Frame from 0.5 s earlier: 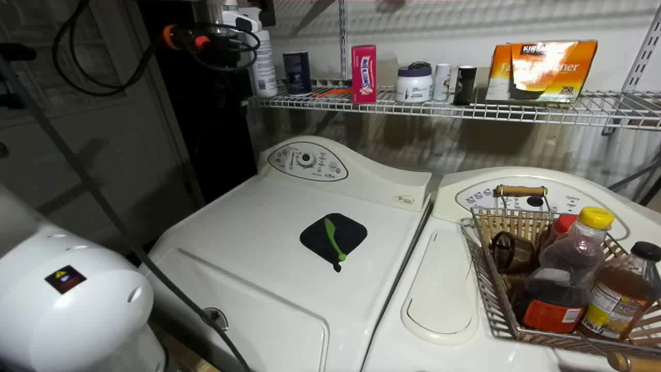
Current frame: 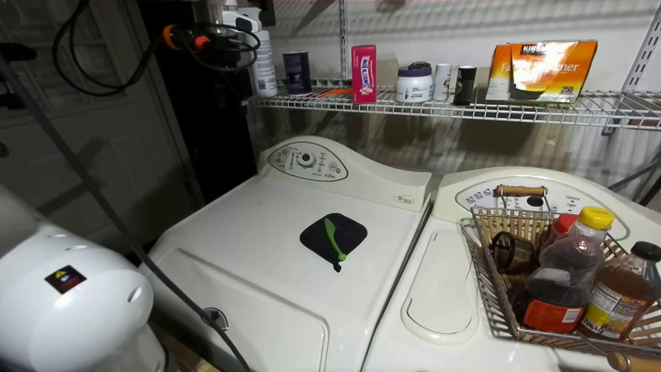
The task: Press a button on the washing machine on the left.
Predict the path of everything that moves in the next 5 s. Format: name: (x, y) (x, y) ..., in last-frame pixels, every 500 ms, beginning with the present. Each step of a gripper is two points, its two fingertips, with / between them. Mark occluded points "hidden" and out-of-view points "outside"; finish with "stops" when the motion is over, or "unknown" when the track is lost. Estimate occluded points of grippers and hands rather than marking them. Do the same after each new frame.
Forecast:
gripper: (245, 115)/(226, 107) (264, 132)/(245, 123) (295, 158)/(283, 151) (306, 168)/(304, 167) (321, 170)/(321, 170) (329, 171)/(329, 171) (330, 171)/(330, 171) (329, 171)/(329, 171) (334, 173)/(333, 173) stops

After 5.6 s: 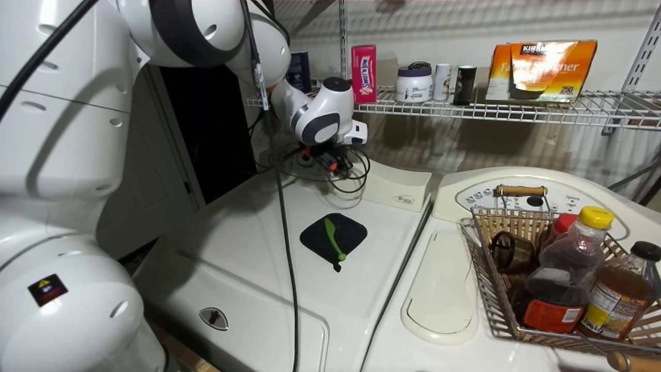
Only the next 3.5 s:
gripper: (338, 173)/(338, 173) (338, 173)/(338, 173) (332, 172)/(331, 172) (331, 170)/(331, 170) (331, 167)/(331, 166) (333, 172)/(329, 169) (326, 166)/(313, 155) (320, 146)/(298, 138)

